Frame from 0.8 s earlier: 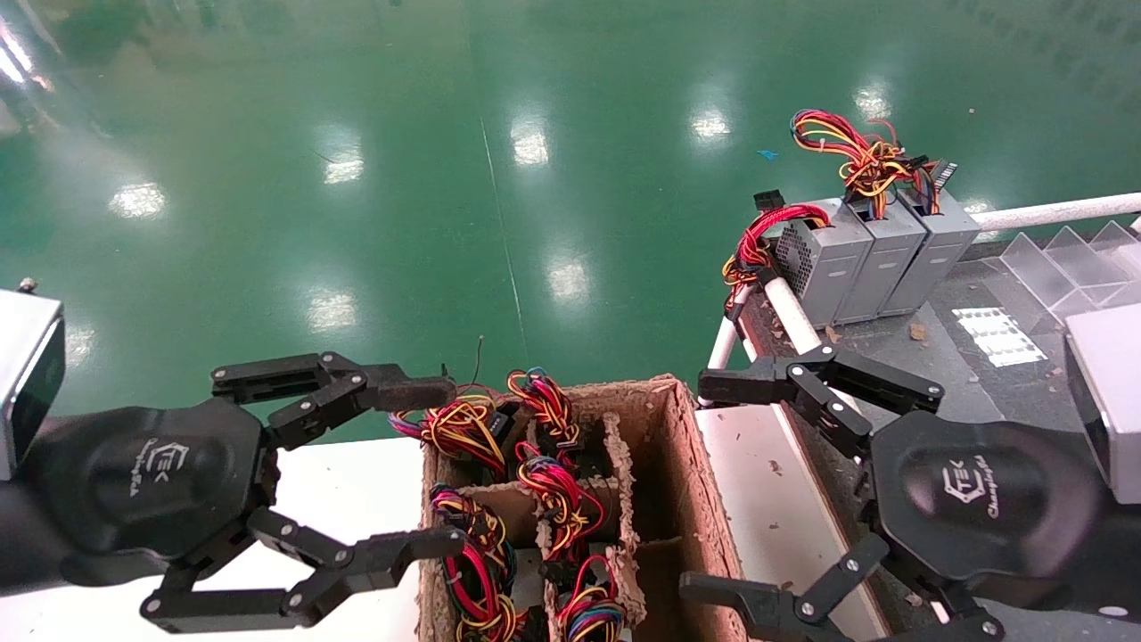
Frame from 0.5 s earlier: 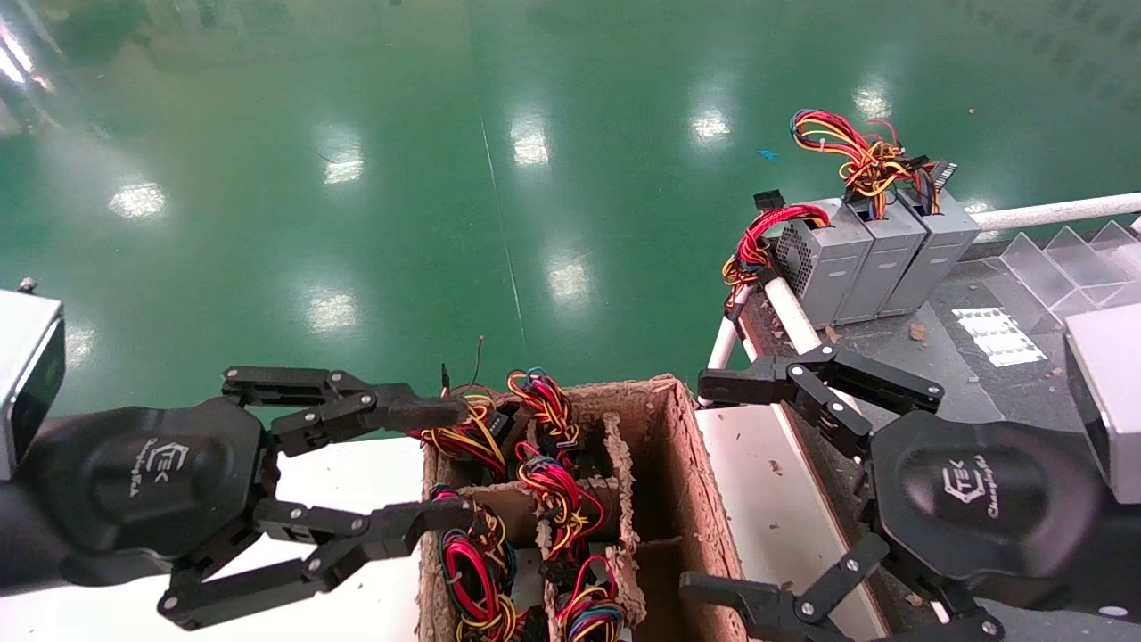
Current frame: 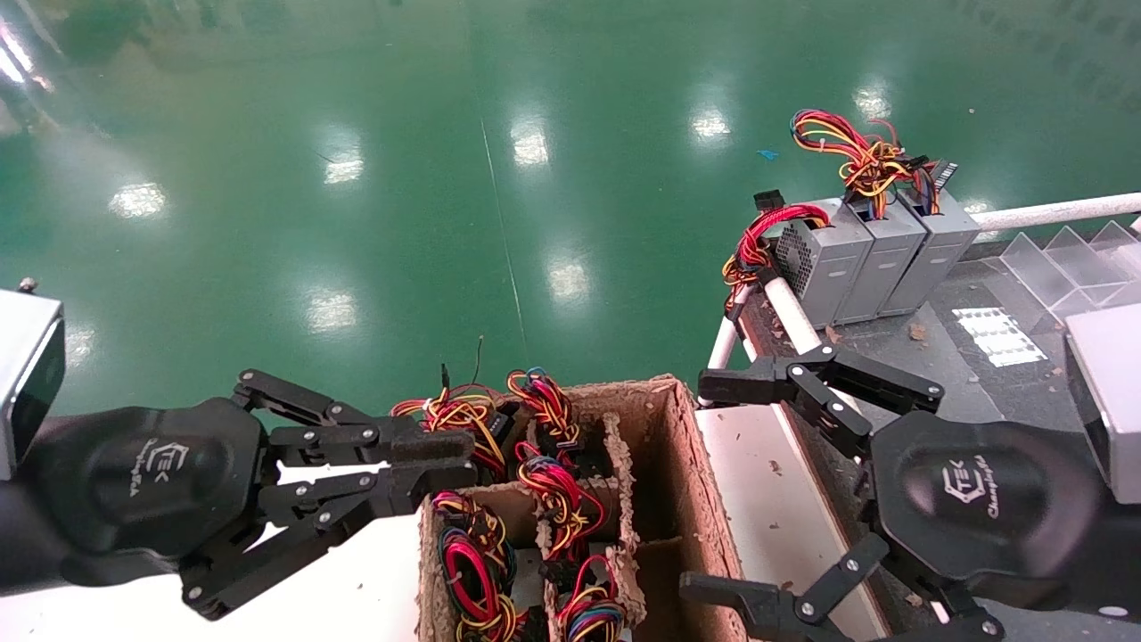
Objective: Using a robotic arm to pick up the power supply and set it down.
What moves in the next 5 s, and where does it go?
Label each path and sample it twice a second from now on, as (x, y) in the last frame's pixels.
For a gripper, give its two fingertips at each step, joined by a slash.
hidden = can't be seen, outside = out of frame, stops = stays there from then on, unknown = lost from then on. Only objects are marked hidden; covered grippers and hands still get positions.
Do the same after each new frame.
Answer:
gray power supply with colored cables: hidden hidden hidden hidden hidden hidden hidden hidden hidden (618, 492) (830, 320)
robot's left gripper: (472, 483)/(472, 441) (474, 467)/(474, 455) (473, 478)/(473, 445) (463, 518)/(464, 412) (442, 560)/(446, 385) (432, 574)/(438, 376) stops
robot's right gripper: (688, 583)/(698, 422) (688, 583)/(698, 422) (679, 590)/(690, 433) outside/(627, 509) outside/(512, 633) outside outside outside (484, 611)/(489, 590) (663, 381)/(667, 364) (916, 173)/(924, 160)

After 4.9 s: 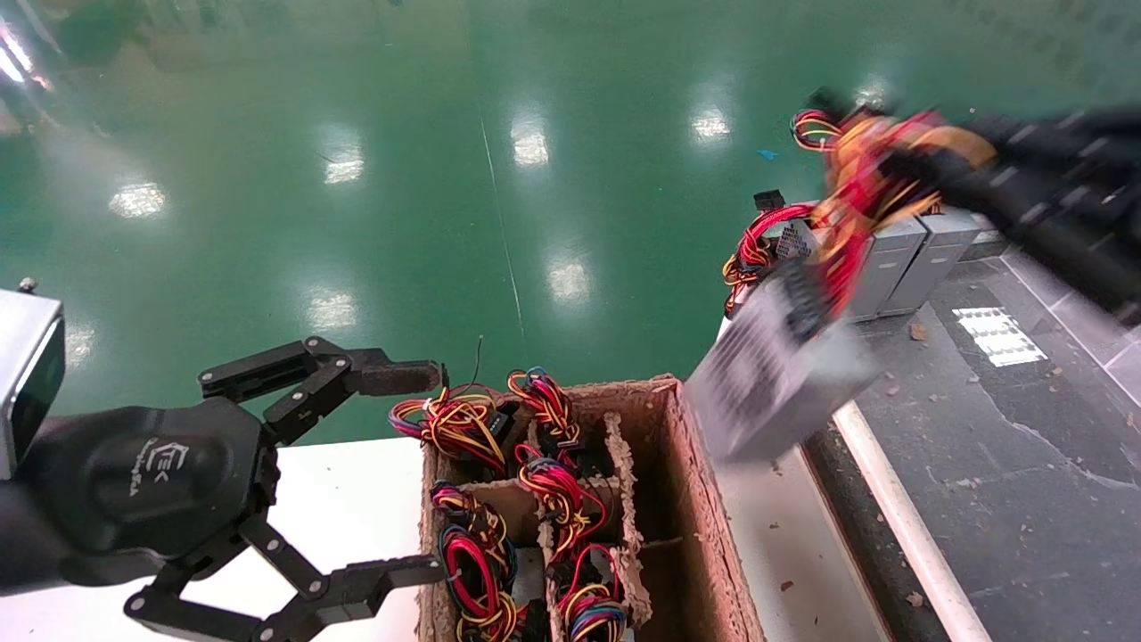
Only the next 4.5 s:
gray power supply with colored cables: (806, 321) (928, 316) (922, 302) (871, 281) (855, 289) (847, 298) stops
robot's right gripper: (866, 202)/(873, 188) (1031, 156)/(1041, 145) (988, 174)/(996, 164) (900, 145)/(907, 137) (869, 137)/(876, 128) (865, 145)/(881, 123) (839, 171)/(873, 123) (799, 234)/(840, 161) (752, 329)/(786, 236) (705, 482)/(724, 353)

